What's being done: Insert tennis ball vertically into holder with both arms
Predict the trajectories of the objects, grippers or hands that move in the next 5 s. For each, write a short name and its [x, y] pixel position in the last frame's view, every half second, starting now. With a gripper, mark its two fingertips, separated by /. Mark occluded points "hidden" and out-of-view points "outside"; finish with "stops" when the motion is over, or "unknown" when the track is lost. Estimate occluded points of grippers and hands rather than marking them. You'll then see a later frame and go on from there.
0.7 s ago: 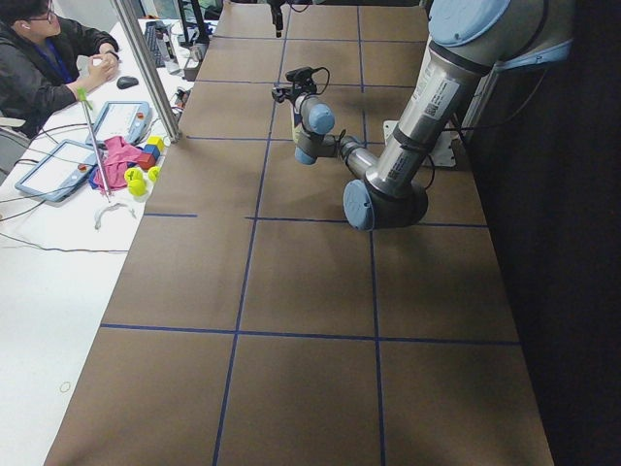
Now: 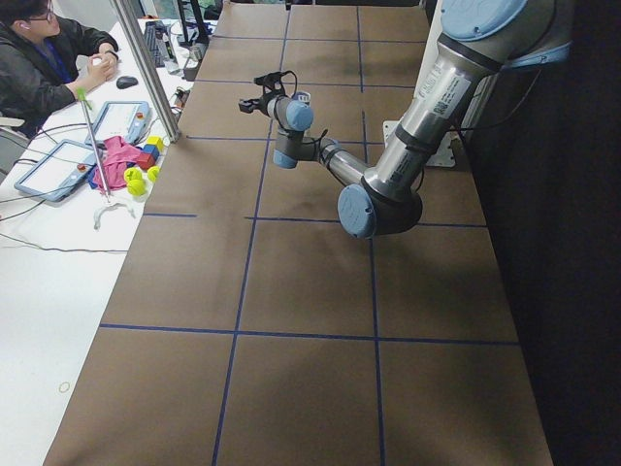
robot's left gripper: [241, 105]/[262, 97] [223, 131]/[244, 123] [213, 162]/[234, 155] [200, 190]/[225, 186] [200, 238]/[222, 218] [235, 309]/[248, 278] [260, 348]/[269, 314] [265, 336]/[272, 301] [265, 336]/[273, 302] stops
robot's right gripper: [286, 10]/[280, 1] [302, 0]/outside [310, 0]/outside [312, 1]/outside [311, 7]/outside stops

